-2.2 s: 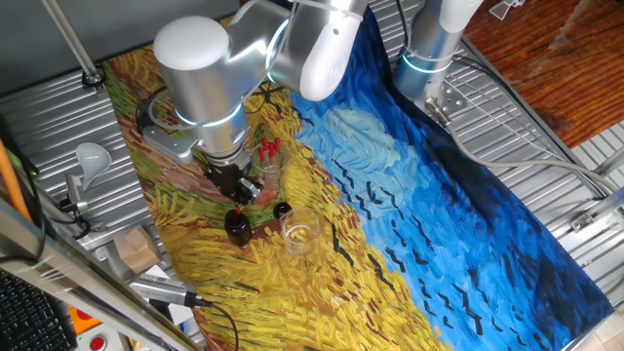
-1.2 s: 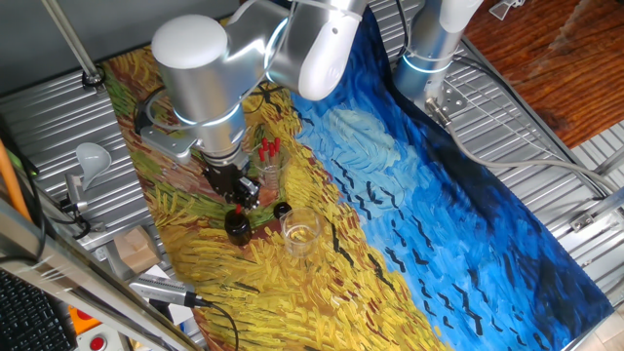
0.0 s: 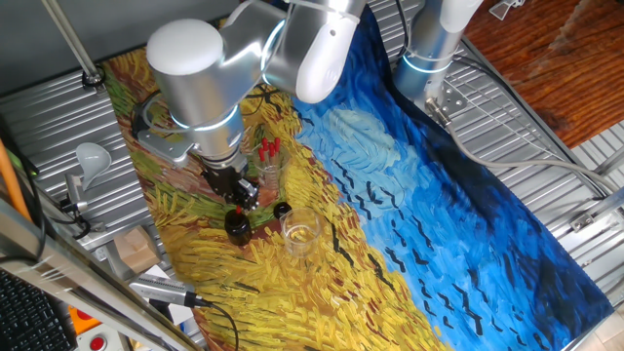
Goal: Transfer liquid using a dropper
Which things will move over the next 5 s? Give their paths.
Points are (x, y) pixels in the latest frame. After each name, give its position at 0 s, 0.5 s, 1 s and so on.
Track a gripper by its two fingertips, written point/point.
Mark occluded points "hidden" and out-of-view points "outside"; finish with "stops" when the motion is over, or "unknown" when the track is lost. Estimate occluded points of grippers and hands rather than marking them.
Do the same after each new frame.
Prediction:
glass dropper with red bulb: (239, 219) (239, 219) (239, 219) (239, 220) (240, 220) (240, 217) (240, 213) (240, 208) (241, 204) (242, 201) (242, 199)
gripper: (245, 210)/(231, 202) (248, 214)/(234, 205) (249, 214)/(234, 206) (245, 212)/(238, 208) (243, 211)/(240, 210) (242, 210)/(239, 208) (241, 204)/(239, 203) (243, 198)/(240, 197) (245, 194)/(242, 192) (246, 191)/(243, 189) (247, 189)/(244, 188)

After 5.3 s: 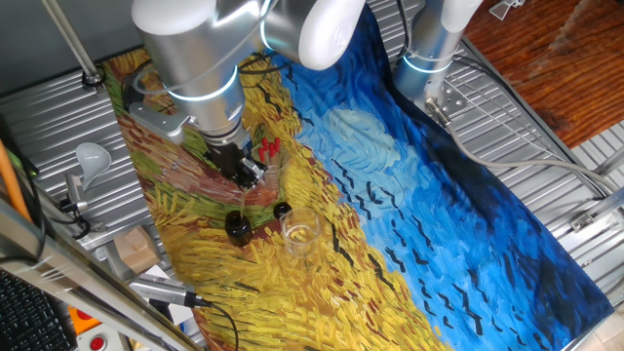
glass dropper with red bulb: (242, 198) (242, 196) (242, 196) (243, 195) (243, 192) (245, 188) (252, 188) (252, 189) (255, 190) (267, 194) (276, 194)
gripper: (246, 187)/(243, 186) (245, 185)/(243, 184) (245, 185)/(242, 183) (245, 185)/(242, 183) (243, 179)/(241, 178) (247, 177)/(245, 175) (254, 176)/(251, 174) (253, 176)/(250, 175) (254, 178)/(251, 176) (267, 181)/(265, 179) (277, 180)/(274, 179)

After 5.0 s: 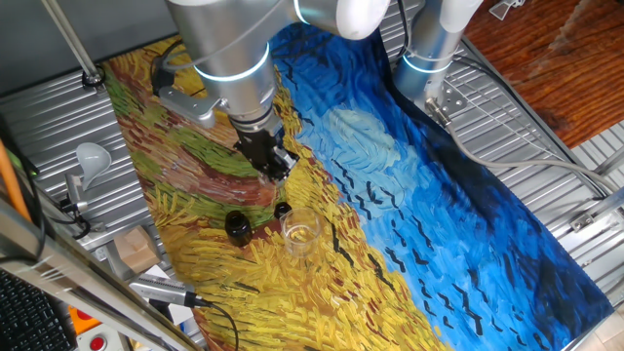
glass dropper with red bulb: (276, 194) (276, 194) (287, 196) (294, 195) (295, 197) (298, 204) (298, 209) (298, 210) (300, 212) (302, 217) (303, 220)
gripper: (277, 180)/(274, 179) (277, 180)/(274, 179) (292, 183)/(289, 181) (299, 182)/(296, 180) (299, 181)/(296, 180) (303, 191)/(300, 189) (303, 198)/(300, 196) (303, 198)/(300, 196) (303, 198)/(300, 197) (307, 207)/(304, 206) (308, 210)/(305, 208)

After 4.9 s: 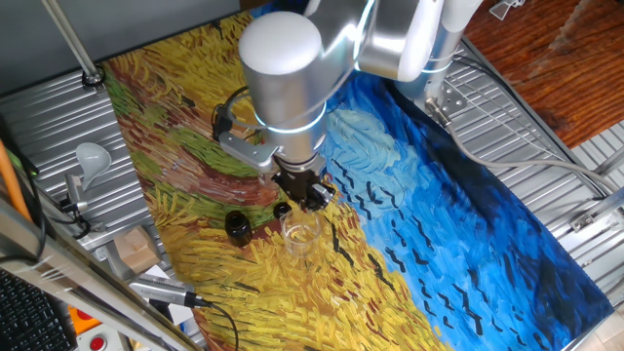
glass dropper with red bulb: (303, 219) (303, 221) (302, 223) (300, 224) (300, 226) (300, 227) (300, 227) (299, 230) stops
gripper: (308, 209)/(306, 207) (308, 212)/(305, 210) (308, 212)/(305, 210) (305, 215)/(303, 213) (304, 218)/(302, 216) (304, 219)/(301, 218) (304, 220)/(301, 219) (305, 222)/(302, 221) (306, 227)/(303, 226) stops

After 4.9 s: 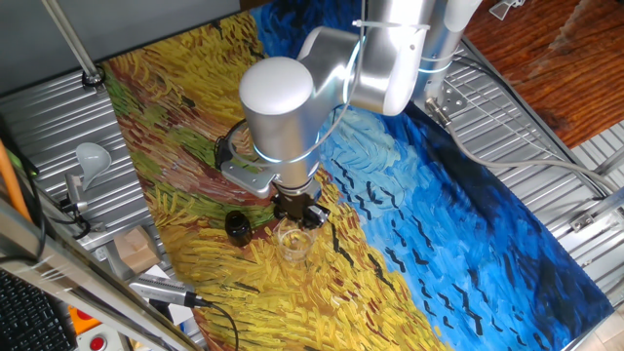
gripper: (306, 228)/(303, 226) (307, 227)/(303, 225) (309, 226)/(301, 222) (309, 223)/(301, 219) (309, 220)/(301, 216) (308, 217)/(300, 213) (310, 216)/(302, 213) (309, 215)/(305, 213) (307, 214)/(307, 214) (309, 212)/(309, 211) (311, 210)/(310, 209)

